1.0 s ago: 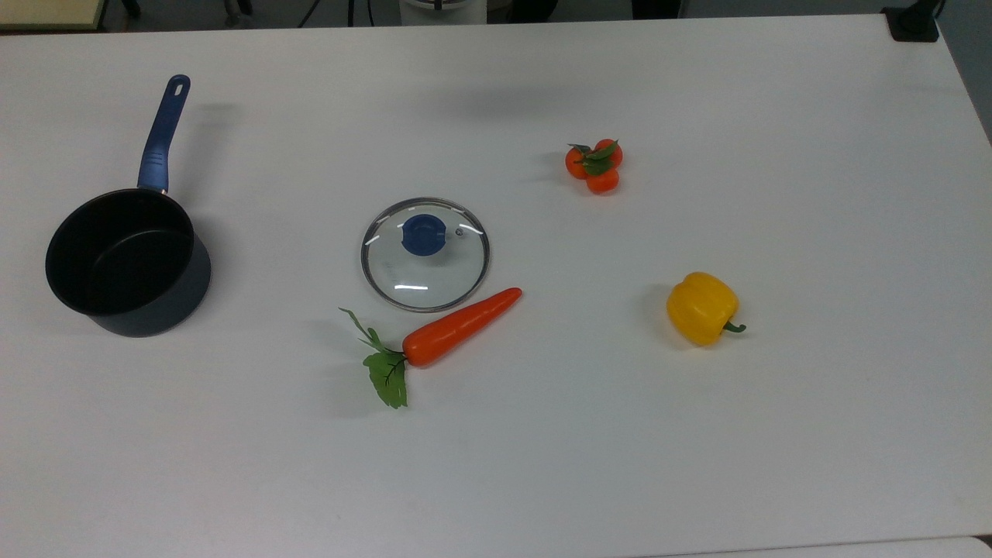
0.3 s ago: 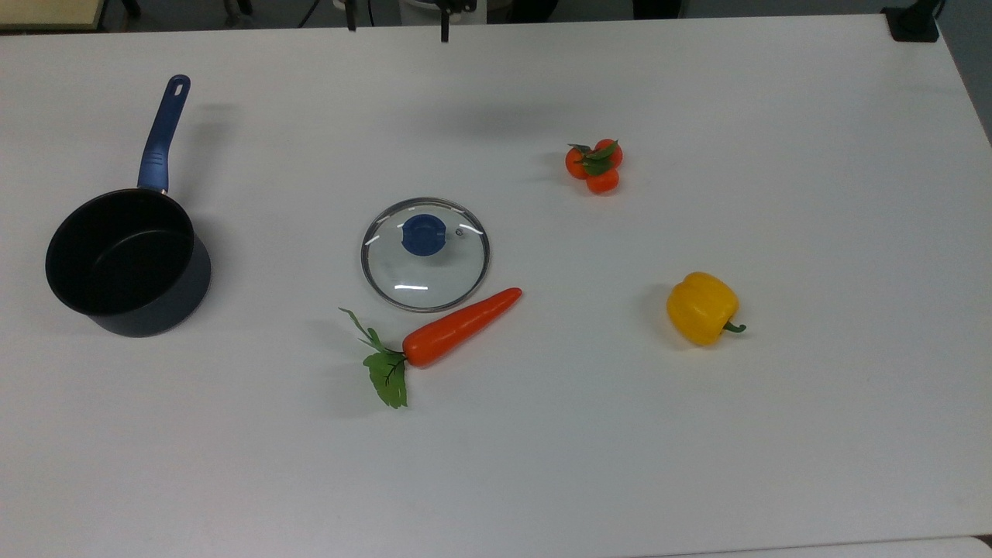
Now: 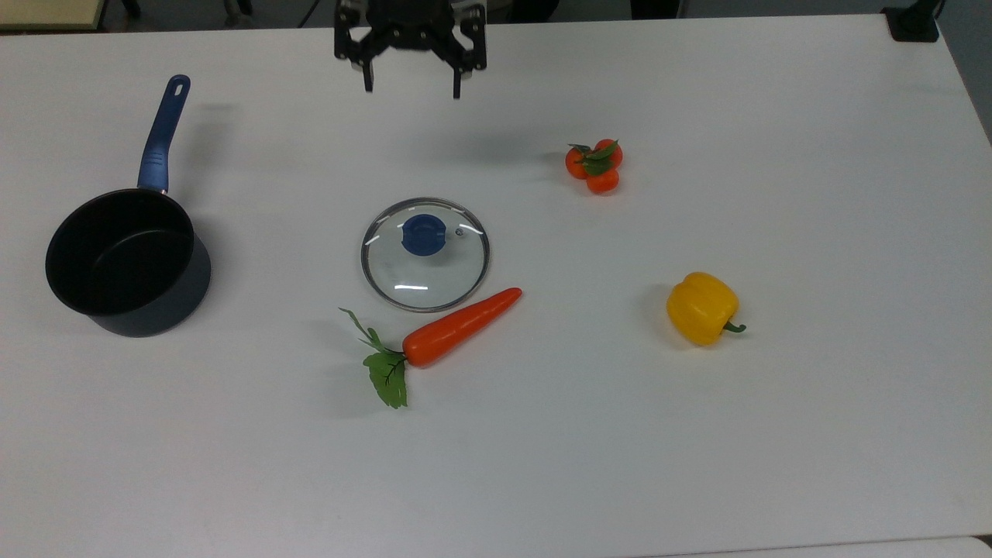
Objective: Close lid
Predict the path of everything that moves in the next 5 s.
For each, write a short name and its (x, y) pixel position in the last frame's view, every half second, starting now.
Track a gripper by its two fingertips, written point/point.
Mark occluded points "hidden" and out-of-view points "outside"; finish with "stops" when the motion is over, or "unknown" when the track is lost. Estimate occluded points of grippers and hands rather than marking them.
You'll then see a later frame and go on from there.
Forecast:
glass lid with blue knob: (425, 254) (425, 254) (425, 254) (425, 254) (425, 254) (425, 254) (425, 254) (423, 254) (422, 254) (381, 232) (198, 195)
gripper: (374, 88)/(453, 94) (396, 165)/(469, 167) (385, 195)/(454, 196) (380, 221)/(448, 219) (392, 237)/(457, 234) (394, 237)/(453, 236) (394, 239)/(453, 238) (401, 242)/(448, 241) (403, 242)/(445, 245) (359, 212)/(403, 222) (174, 169)/(219, 186)

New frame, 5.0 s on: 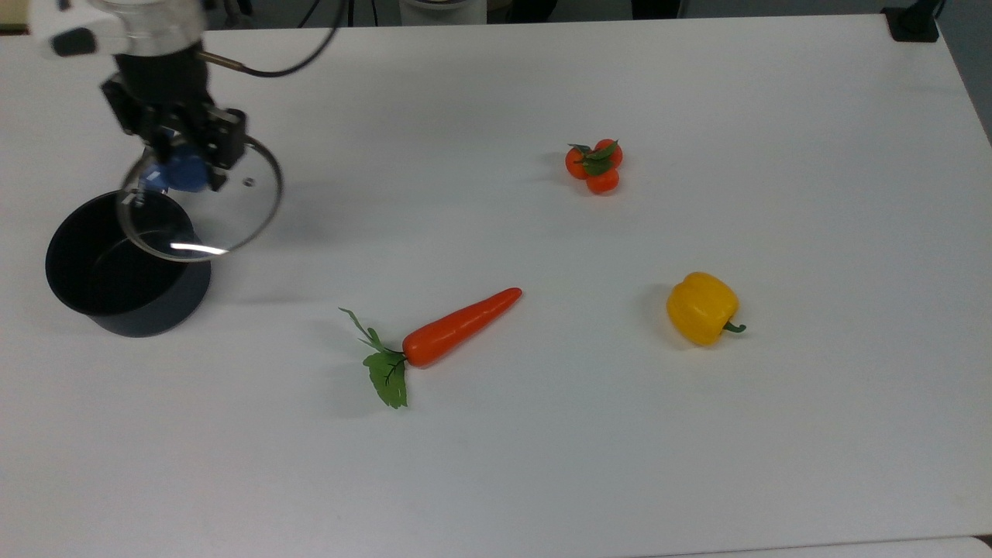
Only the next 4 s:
glass lid with blue knob: (200, 195) (116, 204) (97, 241) (114, 250) (119, 250) stops
gripper: (178, 170)/(223, 187) (87, 179)/(133, 194) (69, 215)/(112, 230) (84, 224)/(126, 239) (92, 226)/(134, 240) (93, 225)/(134, 240) (79, 216)/(144, 239) (172, 197)/(250, 214) (332, 63)/(418, 66)

